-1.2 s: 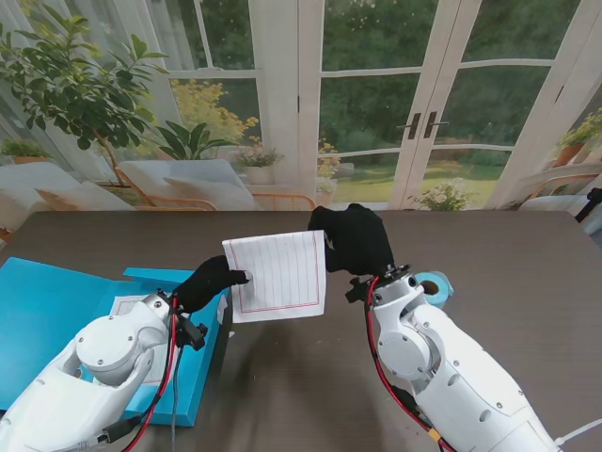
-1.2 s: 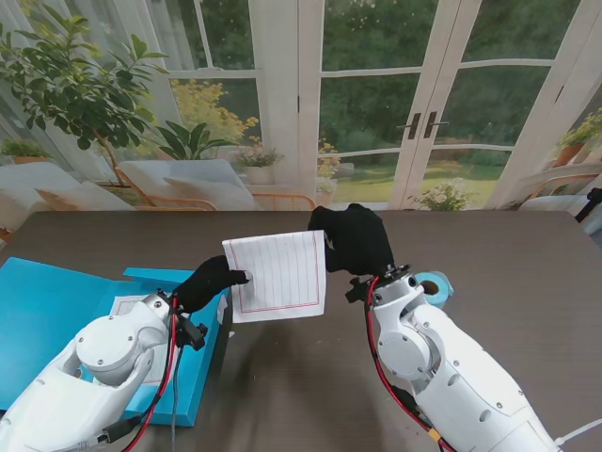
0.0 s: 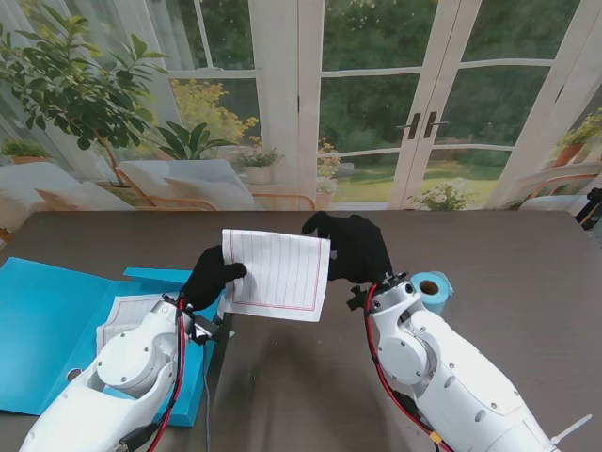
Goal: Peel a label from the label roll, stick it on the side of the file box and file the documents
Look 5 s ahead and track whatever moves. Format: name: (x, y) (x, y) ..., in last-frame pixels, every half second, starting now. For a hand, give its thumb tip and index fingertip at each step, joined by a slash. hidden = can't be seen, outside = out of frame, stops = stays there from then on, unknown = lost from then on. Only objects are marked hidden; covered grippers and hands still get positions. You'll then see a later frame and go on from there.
folded white paper with red lines: (275, 274) (239, 284) (203, 293) (166, 306) (138, 329) (127, 345) (131, 345) (135, 344) (137, 349) (139, 354) (139, 354)
left black-gloved robot hand: (245, 270)/(243, 255) (209, 280)/(206, 265) (172, 290)/(168, 276) (137, 303)/(131, 289) (112, 326)/(107, 312) (104, 340)/(100, 328) (111, 339)/(106, 328) (117, 336)/(110, 323) (115, 334)/(104, 320) (113, 329)/(100, 311) (138, 304)/(136, 275)
right black-gloved robot hand: (311, 262)/(303, 231) (315, 261)/(306, 226) (319, 260)/(310, 221) (321, 262)/(311, 219) (316, 270)/(305, 229) (315, 276)/(304, 237) (315, 279)/(304, 241) (315, 280)/(305, 242) (314, 282)/(305, 243) (314, 282)/(305, 244) (318, 274)/(309, 239)

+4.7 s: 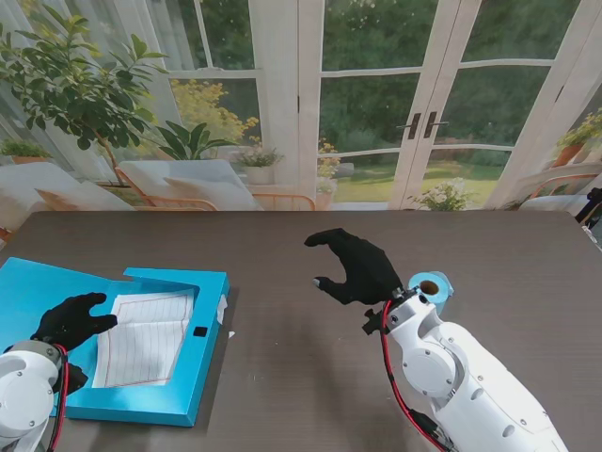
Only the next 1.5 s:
left black-gloved robot hand: (116, 320)/(104, 298) (156, 291)/(161, 257) (205, 285)/(217, 244) (229, 294)/(243, 251)
right black-gloved robot hand: (314, 281)/(305, 243) (321, 269)/(313, 237) (334, 276)/(326, 247) (343, 288)/(335, 262)

